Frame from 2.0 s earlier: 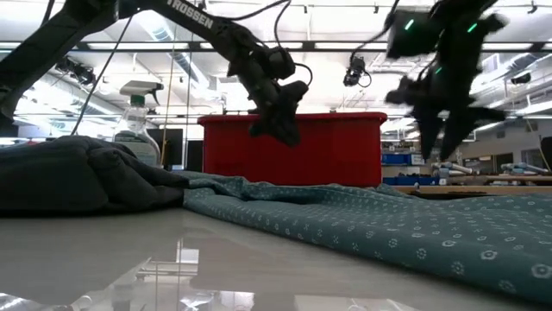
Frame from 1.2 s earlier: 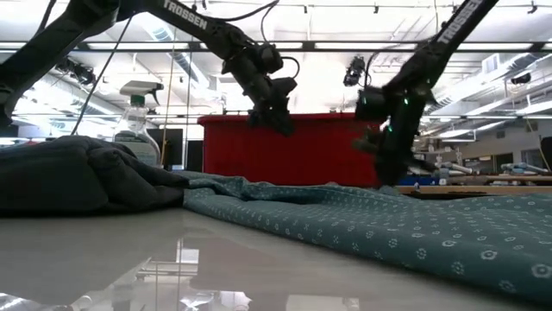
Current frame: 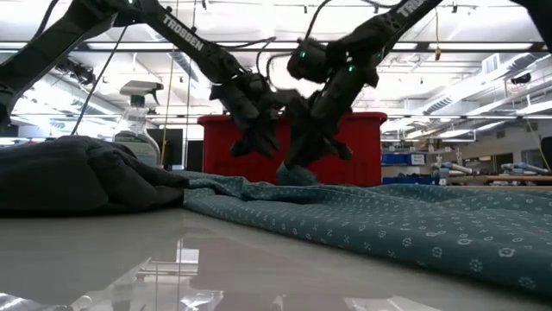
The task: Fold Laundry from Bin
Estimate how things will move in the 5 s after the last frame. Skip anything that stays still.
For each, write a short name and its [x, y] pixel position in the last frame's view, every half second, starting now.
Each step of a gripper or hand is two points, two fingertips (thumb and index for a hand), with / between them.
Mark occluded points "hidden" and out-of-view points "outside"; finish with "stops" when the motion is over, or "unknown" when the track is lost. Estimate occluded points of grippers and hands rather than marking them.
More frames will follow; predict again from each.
teal patterned shirt: [416, 216] [417, 216] [417, 217] [418, 217] [418, 217] [418, 217] [417, 216] [414, 215] [411, 213] [410, 207] [424, 183]
robot's left gripper: [276, 158]/[281, 151] [303, 152]/[311, 144] [312, 187]/[322, 183] [308, 191]/[315, 189] [308, 193]/[310, 192] [306, 181]/[306, 181] [306, 175]/[306, 175] [299, 149]/[299, 149] [296, 150]/[296, 150] [305, 131]/[305, 131] [310, 114]/[310, 114]
robot's right gripper: [286, 164]/[293, 169] [347, 130]/[363, 136] [401, 136]/[421, 144] [420, 135]/[442, 146] [420, 134]/[442, 145] [429, 132]/[453, 143] [453, 140]/[471, 148] [491, 149]/[510, 154] outside outside outside

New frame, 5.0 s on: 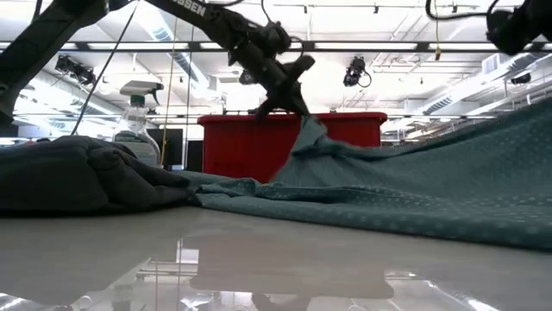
teal patterned shirt: [424, 183] [408, 191] [397, 197] [395, 203] [393, 206] [394, 207] [392, 207] [385, 206] [379, 205] [387, 206] [396, 208]
robot's left gripper: [310, 114]/[310, 114] [273, 122]/[273, 122] [257, 121]/[257, 121] [244, 122]/[247, 122] [299, 117]/[309, 109] [327, 179]/[338, 174] [323, 199]/[333, 197] [320, 208]/[331, 207] [336, 154]/[345, 149] [307, 135]/[316, 129] [288, 137]/[296, 133]

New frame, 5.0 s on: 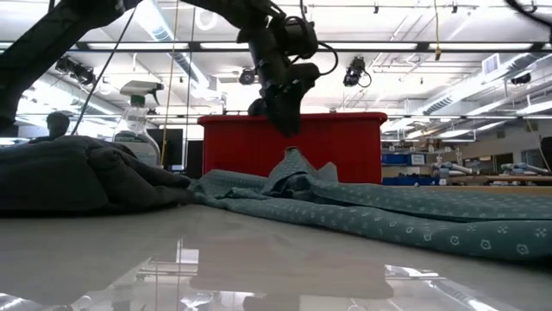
human hand: outside outside [102, 173]/[147, 95] [89, 122]/[134, 50] [105, 94]/[143, 21] [74, 49]/[112, 7] outside outside outside outside outside
robot's left gripper: [288, 137]/[296, 133] [290, 159]/[291, 157] [285, 187]/[283, 187] [288, 187]/[287, 187] [287, 189]/[287, 189] [285, 190]/[285, 190] [262, 154]/[262, 154] [248, 126]/[248, 126] [246, 124]/[246, 124] [255, 121]/[255, 121] [245, 168]/[244, 165]
robot's right gripper: outside [416, 155]/[431, 164] [370, 149]/[381, 158] [344, 148]/[353, 156] [326, 181]/[334, 187] [324, 173]/[325, 173] [301, 137]/[301, 138] [246, 146]/[247, 146] [246, 124]/[256, 138] [249, 122]/[259, 139] [312, 139]/[329, 150]

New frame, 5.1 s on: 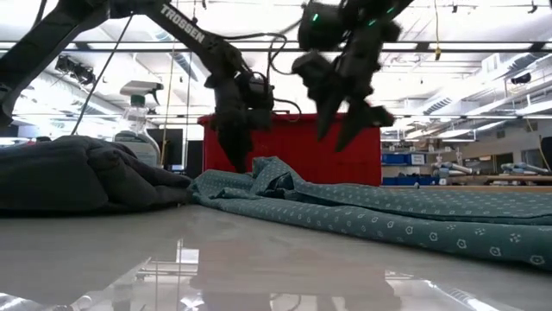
teal patterned shirt: [394, 210] [394, 210] [390, 207] [386, 198] [388, 199] [387, 200] [387, 207] [387, 207] [383, 205] stops
robot's left gripper: [242, 175]/[240, 173] [250, 174]/[247, 171] [236, 173]/[236, 173] [242, 172]/[242, 172] [251, 172]/[251, 172] [245, 174]/[245, 174] [241, 173]/[239, 172] [239, 174]/[238, 172] [238, 174]/[236, 172] [231, 174]/[229, 172] [254, 147]/[253, 145]
robot's right gripper: [321, 137]/[339, 149] [422, 172]/[444, 181] [532, 227]/[550, 232] outside [455, 117]/[470, 132] [321, 156]/[331, 170] [294, 164]/[302, 177] [280, 168]/[283, 174] [291, 144]/[292, 145] [326, 151]/[327, 152] [292, 156]/[293, 157]

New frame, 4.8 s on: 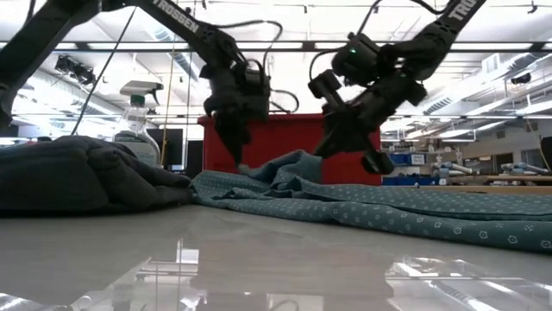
teal patterned shirt: [382, 205] [385, 206] [385, 206] [384, 206] [381, 204] [373, 199] [368, 197] [374, 200] [380, 204] [383, 206] [384, 207]
robot's left gripper: [239, 163]/[237, 161] [282, 157]/[281, 155] [277, 186]/[277, 183] [280, 184]/[280, 183] [260, 156]/[260, 156] [246, 138]/[246, 138] [215, 134]/[215, 134] [248, 133]/[248, 133] [259, 167]/[259, 167] [265, 151]/[265, 151] [257, 164]/[259, 162]
robot's right gripper: [311, 157]/[312, 158] [295, 165]/[295, 165] [294, 162]/[295, 163] [295, 163]/[296, 164] [291, 143]/[292, 144] [308, 139]/[308, 140] [293, 133]/[293, 134] [296, 149]/[296, 149] [325, 168]/[325, 168] [326, 171]/[326, 172] [322, 171]/[334, 178]

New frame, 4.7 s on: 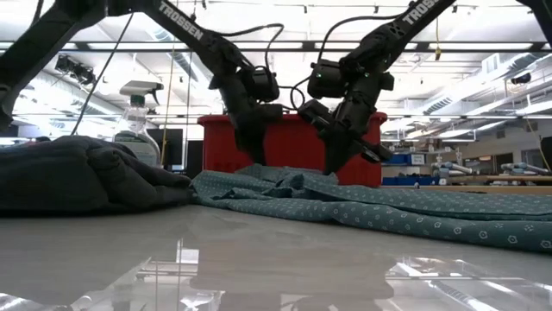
robot's left gripper: [264, 167]/[264, 166] [245, 158]/[246, 154] [235, 179]/[236, 173] [237, 173]/[238, 168] [250, 173]/[250, 171] [240, 174]/[240, 174] [234, 176]/[234, 176] [234, 176]/[234, 176] [235, 149]/[235, 149] stops
robot's right gripper: [327, 174]/[328, 175] [316, 162]/[332, 172] [299, 155]/[317, 166] [280, 144]/[293, 153] [283, 145]/[285, 147] [291, 160]/[291, 159] [284, 174]/[284, 173] [289, 183]/[288, 183] [279, 151]/[279, 151] [281, 175]/[281, 173] [284, 185]/[284, 185]

